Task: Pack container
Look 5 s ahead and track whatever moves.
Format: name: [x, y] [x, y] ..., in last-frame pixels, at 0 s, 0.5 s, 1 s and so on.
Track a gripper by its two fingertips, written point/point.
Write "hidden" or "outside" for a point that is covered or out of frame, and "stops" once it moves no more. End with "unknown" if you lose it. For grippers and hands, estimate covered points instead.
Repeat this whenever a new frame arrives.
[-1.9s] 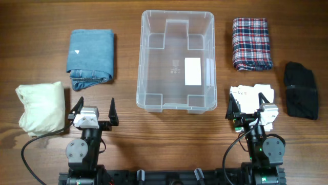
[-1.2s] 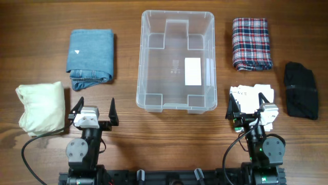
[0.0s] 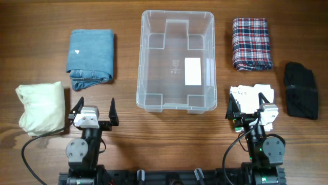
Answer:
robot's right gripper: [230, 94]/[258, 93] [230, 94]/[258, 93] [230, 94]/[258, 93] [232, 94]/[260, 93] [239, 89]/[268, 89] [239, 80]/[275, 71] [251, 7]/[284, 3] [235, 29]/[260, 29] [225, 47]/[249, 42] [234, 49]/[258, 42] [240, 49]/[263, 40]

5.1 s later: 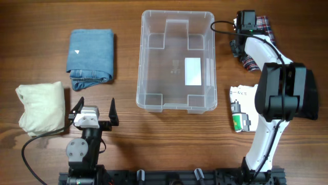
folded red plaid cloth: [257, 43] [259, 43] [267, 30] [237, 25] [186, 28] [175, 34] [168, 42] [166, 47] [167, 51] [168, 54] [168, 54]
robot's right gripper: [241, 49]/[262, 40] [247, 47]/[255, 44] [258, 27]/[264, 27] [231, 14]/[238, 14] [178, 23]/[185, 23] [163, 37]/[180, 37] [156, 35]/[176, 36] [169, 34]/[175, 34] [168, 46]/[174, 47] [163, 46]/[171, 48] [192, 13]/[211, 18]

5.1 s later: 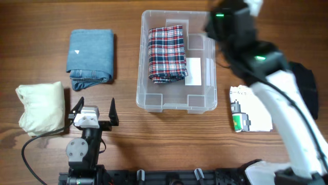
folded black garment: [301, 91] [301, 91] [301, 91] [300, 85] [293, 70] [286, 56] stops
robot's right gripper: [219, 15]/[240, 24] [318, 61]/[325, 92] [320, 81]/[322, 107] [307, 84]/[310, 108] [284, 48]/[283, 71] [306, 33]/[315, 56] [291, 57]/[311, 71] [302, 56]/[317, 72] [305, 51]/[318, 69] [296, 50]/[306, 66] [291, 50]/[301, 65]

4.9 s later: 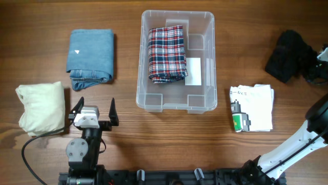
folded black garment: [286, 56] [286, 56] [284, 54] [243, 41] [201, 27] [179, 27] [187, 34] [191, 36] [191, 40] [191, 41] [193, 42]
robot's right gripper: [293, 49]/[302, 65] [290, 47]/[299, 62] [292, 53]/[294, 59] [297, 28]/[295, 32] outside/[224, 2] [182, 24]/[188, 27] [188, 34]/[201, 39] [189, 32]/[206, 38] [178, 30]/[187, 31] [173, 36]/[181, 37] [175, 49]/[183, 49]

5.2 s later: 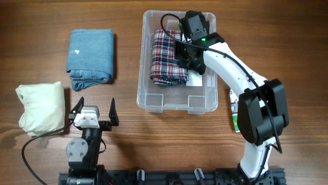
folded red plaid cloth: [170, 57] [169, 57] [169, 57] [167, 59] [167, 60] [166, 60] [165, 60] stops
folded black garment: [194, 43] [194, 44] [194, 45] [194, 48] [193, 49] [192, 49] [191, 51] [190, 51] [189, 51] [189, 49] [189, 48]
robot's right gripper: [177, 52]/[184, 51] [185, 24]/[192, 24] [188, 33]/[194, 33] [187, 38]/[193, 38] [173, 42]/[179, 42] [159, 55]/[164, 55] [153, 57]/[158, 56] [168, 40]/[175, 39] [181, 43]/[187, 43] [179, 41]/[186, 41] [178, 37]/[185, 36]

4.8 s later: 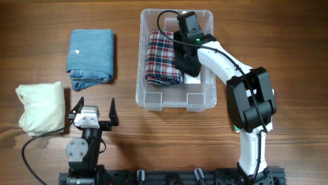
folded white printed shirt: [252, 108] [252, 108] [252, 108] [252, 108] [252, 108] [252, 108] [252, 103] [257, 83] [262, 68] [265, 63] [268, 58]
robot's right gripper: [178, 38]/[185, 37] [175, 38]/[186, 37] [184, 29]/[211, 28] [241, 58]/[268, 74] [262, 93]/[266, 119] [253, 100]/[254, 124] [244, 97]/[246, 120] [244, 66]/[247, 89] [264, 47]/[265, 67] [271, 42]/[273, 65] [275, 62]/[276, 86]

